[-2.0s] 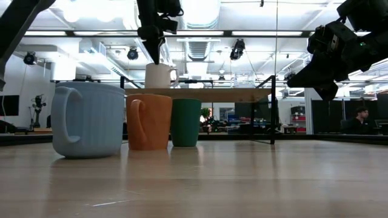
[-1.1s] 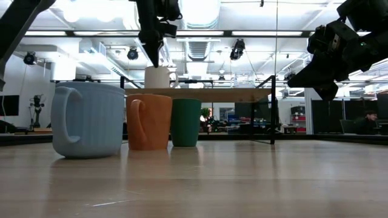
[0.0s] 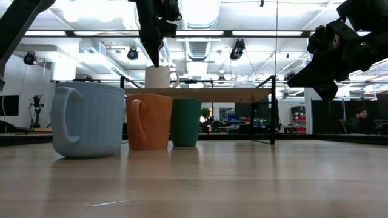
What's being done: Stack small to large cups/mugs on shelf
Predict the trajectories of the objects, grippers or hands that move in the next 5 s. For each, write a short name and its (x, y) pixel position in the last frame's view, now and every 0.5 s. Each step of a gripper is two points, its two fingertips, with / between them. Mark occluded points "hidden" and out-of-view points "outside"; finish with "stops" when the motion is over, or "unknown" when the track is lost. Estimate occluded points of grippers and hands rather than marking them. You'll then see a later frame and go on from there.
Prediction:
robot's left gripper: (158, 65)/(158, 65) (158, 65)/(158, 65) (159, 64)/(159, 64) (158, 66)/(157, 65) (156, 68)/(156, 67) (155, 68)/(155, 68) (155, 62)/(155, 62) (154, 21)/(154, 21) outside (102, 22)/(102, 22) (91, 82)/(91, 82)
robot's right gripper: (288, 85)/(288, 85) (288, 85)/(288, 85) (288, 84)/(288, 84) (288, 84)/(288, 84) (289, 84)/(289, 84) (289, 84)/(289, 84) (289, 84)/(289, 84) (289, 84)/(289, 84) (288, 84)/(288, 84) (287, 82)/(287, 82) (283, 70)/(283, 70)

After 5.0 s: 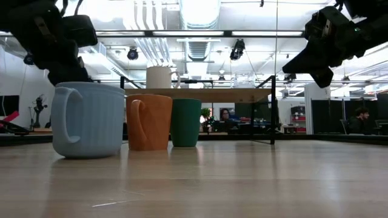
light blue ribbed mug: (88, 120) (88, 120) (88, 120) (88, 120) (88, 120) (88, 120) (93, 120) (120, 120) (147, 120) (180, 120) (191, 121)
orange mug: (149, 122) (149, 122) (149, 122) (149, 122) (149, 122) (149, 122) (152, 122) (163, 122) (175, 122) (185, 123) hidden
robot's left gripper: (91, 82)/(91, 82) (96, 56)/(96, 56) (85, 44)/(85, 44) (73, 50)/(73, 50) (68, 67)/(68, 67) (63, 63)/(63, 63) (46, 92)/(46, 92) (69, 113)/(69, 113) (106, 115)/(106, 115) (148, 105)/(148, 105) (155, 77)/(155, 77)
robot's right gripper: (283, 70)/(283, 70) (283, 68)/(283, 68) (286, 74)/(286, 74) (269, 67)/(269, 67) (232, 53)/(232, 53) (213, 42)/(213, 42) (219, 32)/(219, 32) (219, 30)/(219, 30) (219, 30)/(219, 30) (219, 29)/(219, 29) (221, 32)/(221, 32)

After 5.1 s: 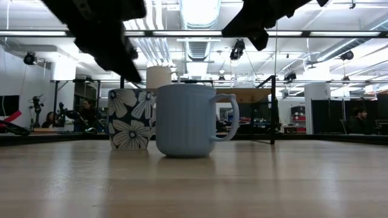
robot's left gripper: (142, 75)/(142, 75) (93, 46)/(93, 46) (51, 91)/(51, 91) (102, 36)/(102, 36) outside (62, 30)/(62, 30) (66, 30)/(66, 30) (67, 33)/(67, 33) (66, 33)/(66, 33) (65, 35)/(65, 35) (64, 36)/(64, 36)
robot's right gripper: (222, 35)/(222, 35) (226, 40)/(226, 40) (228, 46)/(228, 46) (228, 46)/(228, 46) (227, 45)/(227, 45) (227, 46)/(227, 46) (227, 47)/(227, 47) (229, 52)/(229, 53) (205, 38)/(204, 43) (239, 60)/(236, 66) (236, 66)/(233, 75)

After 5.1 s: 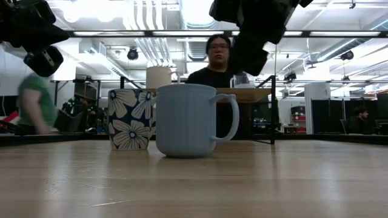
light blue ribbed mug: (192, 121) (192, 121) (192, 121) (192, 121) (192, 121) (192, 121) (192, 121) (193, 121) (196, 118) (199, 120) (200, 120)
robot's right gripper: (231, 64)/(228, 73) (218, 66)/(220, 74) (230, 73)/(231, 82) (230, 84)/(232, 91) (226, 82)/(229, 90) (222, 97)/(225, 105) (226, 108)/(229, 115) (226, 112)/(229, 117) (227, 113)/(228, 116) (234, 118)/(236, 121) (232, 114)/(234, 117)

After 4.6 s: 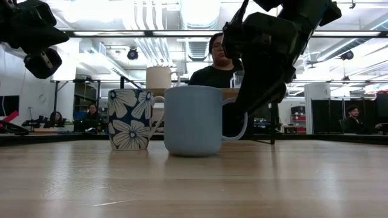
light blue ribbed mug: (199, 121) (200, 120) (203, 119) (207, 119) (210, 119) (211, 119) (212, 119) (203, 101) (194, 83) (194, 70) (200, 59)
robot's right gripper: (234, 116)/(236, 119) (232, 114)/(233, 117) (234, 116)/(235, 118) (238, 110)/(238, 113) (240, 112)/(241, 114) (241, 113)/(241, 114) (243, 114)/(243, 115) (246, 111)/(246, 112) (230, 87)/(231, 88) (216, 53)/(216, 55) (214, 42)/(215, 43)

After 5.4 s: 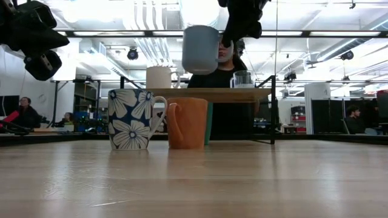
light blue ribbed mug: (205, 50) (213, 63) (215, 66) (217, 70) (219, 74) (220, 75) (221, 75) (219, 76) stops
robot's right gripper: (224, 45)/(225, 46) (227, 58)/(229, 59) (226, 61)/(227, 62) (229, 65)/(230, 66) (231, 70)/(232, 70) (232, 71)/(233, 71) (232, 71)/(233, 71) (231, 75)/(232, 75) stops

